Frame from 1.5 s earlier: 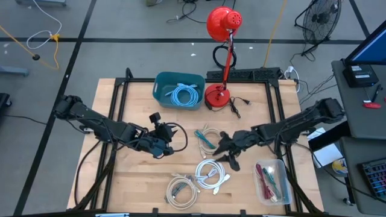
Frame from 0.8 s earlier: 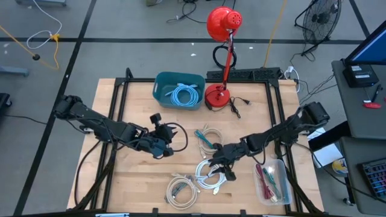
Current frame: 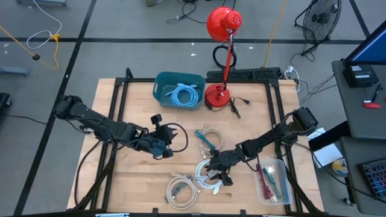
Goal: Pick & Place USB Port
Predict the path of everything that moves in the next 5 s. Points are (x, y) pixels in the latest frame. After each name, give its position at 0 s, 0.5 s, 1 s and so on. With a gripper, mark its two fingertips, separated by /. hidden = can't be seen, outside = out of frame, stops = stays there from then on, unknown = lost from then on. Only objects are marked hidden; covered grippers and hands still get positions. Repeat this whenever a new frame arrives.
white folded USB cable: (207, 175) (207, 175) (207, 175) (206, 172) (205, 163) (236, 163) (267, 177) (270, 182) (271, 182) (272, 181) (272, 179)
robot's right gripper: (210, 179)/(207, 172) (209, 179)/(207, 172) (206, 183)/(204, 177) (206, 182)/(204, 177) (204, 169)/(203, 167) (240, 162)/(241, 162) (267, 178)/(268, 178) (279, 174)/(280, 173) (282, 176)/(284, 175) (280, 175)/(283, 173) (276, 169)/(280, 167)

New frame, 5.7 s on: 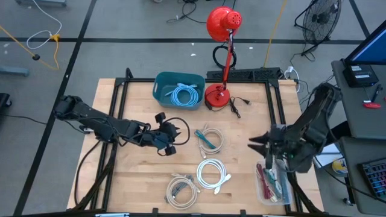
teal folded USB cable: (205, 139) (205, 139) (205, 139) (205, 139) (205, 140) (205, 140) (203, 140) (202, 138) (208, 127) (214, 123) (218, 122)
robot's right gripper: (248, 145)/(249, 140) (233, 127)/(236, 121) (216, 123)/(218, 119) (211, 135)/(212, 131) (211, 140)/(212, 135) (210, 142)/(211, 137) (206, 146)/(207, 142) (206, 142)/(206, 142) (209, 132)/(209, 131) (222, 122)/(223, 122) (224, 125)/(225, 124)

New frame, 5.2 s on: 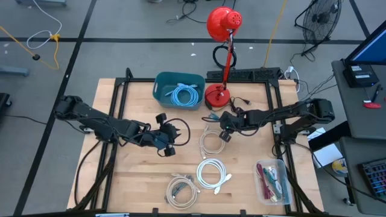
teal folded USB cable: (220, 122) (223, 124) (224, 125) (224, 125) (224, 125) (225, 124) (231, 121) stops
small beige coiled cable: (212, 142) (212, 142) (212, 142) (212, 142) (212, 142) (212, 141) (213, 137) (208, 127) (195, 98) (183, 77) (170, 82)
robot's left gripper: (180, 130)/(181, 133) (180, 130)/(181, 133) (180, 130)/(181, 133) (181, 130)/(182, 133) (181, 130)/(182, 134) (181, 130)/(182, 134) (182, 127)/(183, 131) (173, 115)/(176, 118) (153, 107)/(156, 108) (153, 107)/(156, 109) (152, 112)/(155, 114)
robot's right gripper: (224, 125)/(225, 123) (224, 126)/(227, 122) (219, 141)/(219, 136) (219, 154)/(218, 149) (220, 154)/(218, 147) (221, 153)/(220, 147) (215, 146)/(215, 145) (206, 142)/(207, 141) (193, 111)/(193, 111) (180, 88)/(180, 88) (172, 92)/(172, 91)

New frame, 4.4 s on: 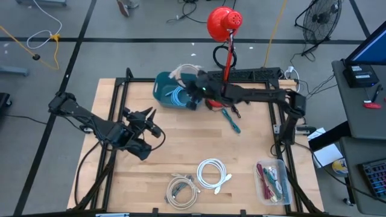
small beige coiled cable: (186, 75) (169, 81) (171, 82) (170, 85) (170, 92) (171, 92) (172, 93) stops
robot's left gripper: (153, 107)/(156, 109) (153, 110)/(156, 113) (151, 114)/(154, 117) (151, 114)/(154, 117) (151, 114)/(154, 117) (151, 115)/(154, 117) (151, 115)/(154, 118) (151, 115)/(154, 118) (151, 117)/(154, 120) (156, 142)/(158, 145) (168, 169)/(168, 173)
robot's right gripper: (185, 88)/(185, 87) (171, 93)/(171, 93) (172, 91)/(172, 91) (170, 98)/(171, 98) (169, 102)/(169, 101) (170, 101)/(171, 97) (167, 97)/(169, 91) (166, 91)/(168, 82) (175, 106)/(177, 95) (201, 147)/(201, 136) (208, 143)/(210, 135)

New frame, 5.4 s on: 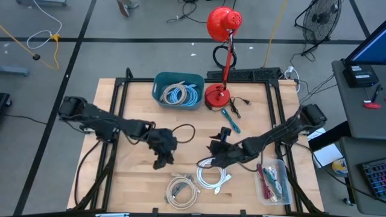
large beige coiled cable: (182, 192) (182, 192) (182, 192) (182, 192) (182, 192) (182, 192) (182, 192) (183, 188) (185, 166) (188, 142) (188, 108)
robot's left gripper: (173, 161)/(173, 164) (170, 173)/(169, 176) (160, 175)/(160, 178) (163, 175)/(164, 176) (161, 175)/(164, 178) (168, 185)/(171, 189) (170, 184)/(173, 188) (172, 186)/(172, 186) (175, 186)/(175, 186) (171, 131)/(171, 131) (166, 92)/(166, 92)

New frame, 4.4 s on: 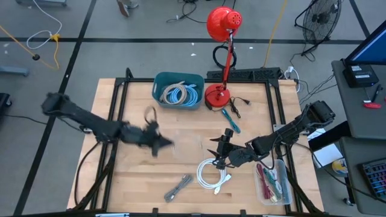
large beige coiled cable: (188, 148) (188, 115) (188, 89) (187, 91) stops
robot's left gripper: (175, 147)/(175, 147) (164, 96)/(164, 96) (178, 87)/(178, 87) (175, 90)/(175, 90) (174, 91)/(176, 91) (171, 81)/(175, 82) (170, 97)/(173, 102) (171, 145)/(173, 152) (173, 146)/(175, 154) (172, 144)/(174, 152) (172, 142)/(174, 151)
robot's right gripper: (208, 149)/(210, 140) (207, 148)/(210, 140) (207, 148)/(210, 140) (208, 148)/(210, 140) (207, 148)/(210, 140) (208, 148)/(210, 140) (208, 148)/(210, 140) (212, 141)/(215, 134) (225, 119)/(230, 113) (231, 120)/(237, 115) (229, 124)/(230, 123)

